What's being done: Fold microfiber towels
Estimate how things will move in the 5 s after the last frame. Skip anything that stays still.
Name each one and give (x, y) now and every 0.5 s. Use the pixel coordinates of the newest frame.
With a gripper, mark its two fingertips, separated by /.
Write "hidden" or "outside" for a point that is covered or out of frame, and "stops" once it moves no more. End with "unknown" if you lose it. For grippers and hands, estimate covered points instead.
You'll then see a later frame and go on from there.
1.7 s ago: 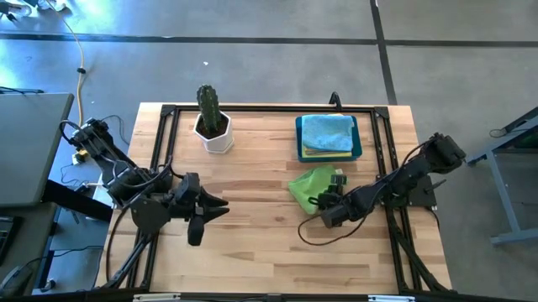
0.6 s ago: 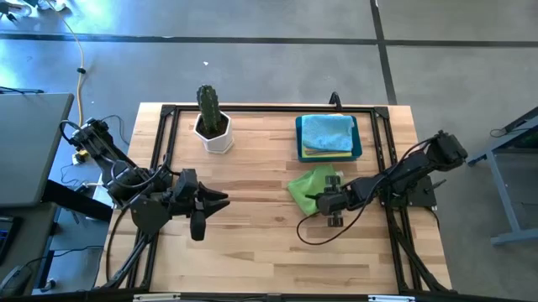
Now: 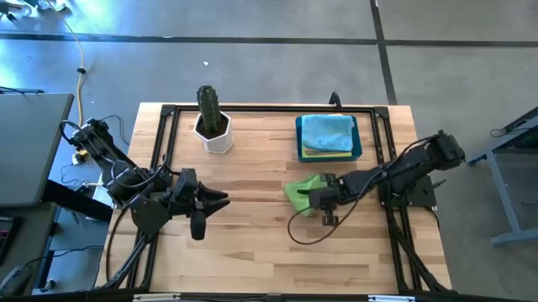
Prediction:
green microfiber towel: (312, 194) (311, 172) (321, 131) (337, 105) (331, 129) (330, 137) stops
robot's left gripper: (229, 197)/(230, 202) (229, 195)/(231, 200) (230, 179)/(232, 183) (230, 154)/(233, 159) (232, 151)/(235, 155) (234, 155)/(236, 159) stops
robot's right gripper: (319, 203)/(319, 203) (317, 173)/(317, 173) (324, 130)/(324, 130) (340, 102)/(340, 102) (332, 138)/(332, 138) (328, 146)/(330, 141) (320, 138)/(323, 131) (308, 151)/(311, 145) (325, 143)/(328, 137) (347, 157)/(350, 151) (344, 146)/(348, 140)

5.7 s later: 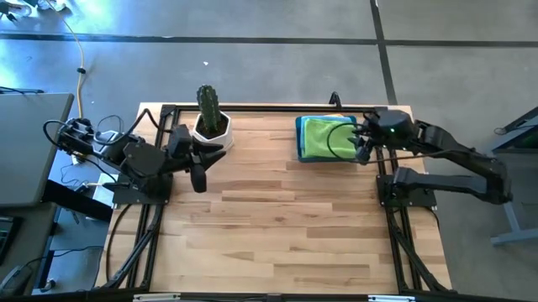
robot's left gripper: (225, 148)/(227, 153) (223, 144)/(225, 149) (223, 135)/(226, 139) (230, 139)/(234, 143) (240, 151)/(243, 155) (239, 150)/(243, 154) (239, 151)/(243, 154) (239, 151)/(243, 154) (243, 161)/(245, 166) (228, 160)/(230, 165) (219, 147)/(221, 150)
robot's right gripper: (347, 139)/(351, 133) (339, 148)/(342, 143) (338, 149)/(341, 144) (337, 148)/(340, 143) (335, 153)/(338, 146) (332, 153)/(334, 147) (330, 158)/(333, 153) (331, 163)/(333, 158) stops

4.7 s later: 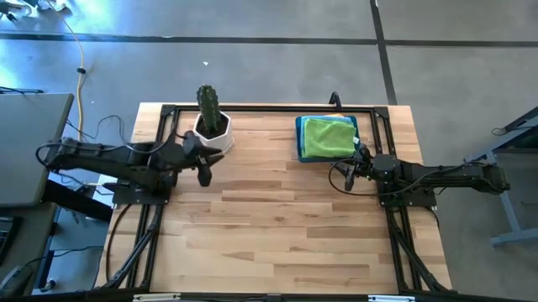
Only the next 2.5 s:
robot's left gripper: (223, 153)/(225, 157) (218, 148)/(220, 151) (217, 153)/(219, 156) (216, 160)/(217, 163) (214, 165)/(213, 168) (214, 165)/(213, 168)

